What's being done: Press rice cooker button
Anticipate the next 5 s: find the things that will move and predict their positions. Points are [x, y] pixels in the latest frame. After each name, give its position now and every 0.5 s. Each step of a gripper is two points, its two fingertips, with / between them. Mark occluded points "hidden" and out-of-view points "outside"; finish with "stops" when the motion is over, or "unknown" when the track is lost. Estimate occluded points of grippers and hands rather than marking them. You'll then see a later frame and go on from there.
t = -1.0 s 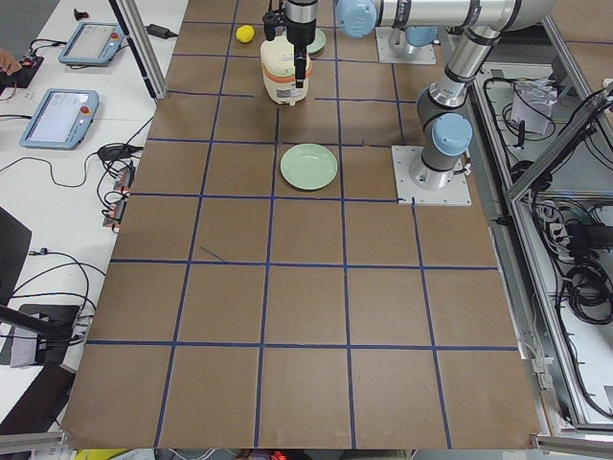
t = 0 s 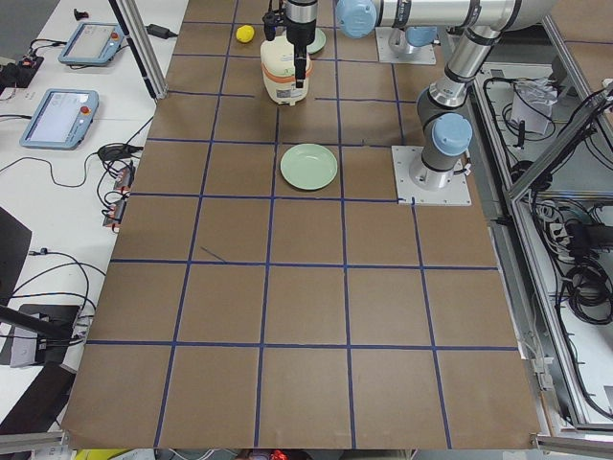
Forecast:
left gripper: [280, 23]/[282, 23] [280, 24]/[282, 24] [280, 26]/[282, 26] [279, 29]/[282, 29] [279, 32]/[282, 32] [279, 34]/[282, 34] [279, 35]/[282, 35] stops

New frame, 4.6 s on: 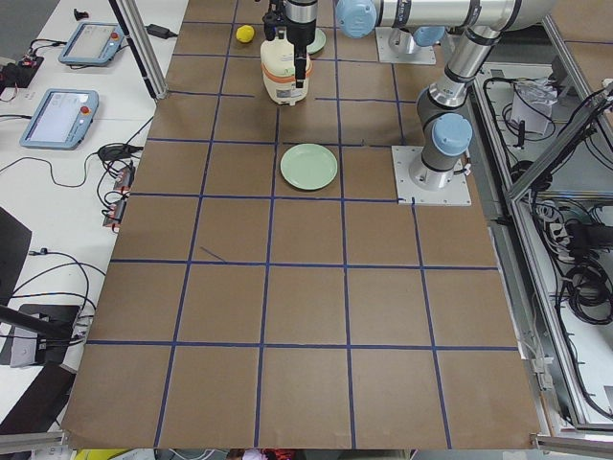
left gripper: [279, 39]/[282, 39] [279, 40]/[282, 40] [279, 40]/[282, 40] [279, 38]/[282, 38] [279, 35]/[282, 35] [279, 30]/[282, 30] [280, 25]/[282, 25] stops

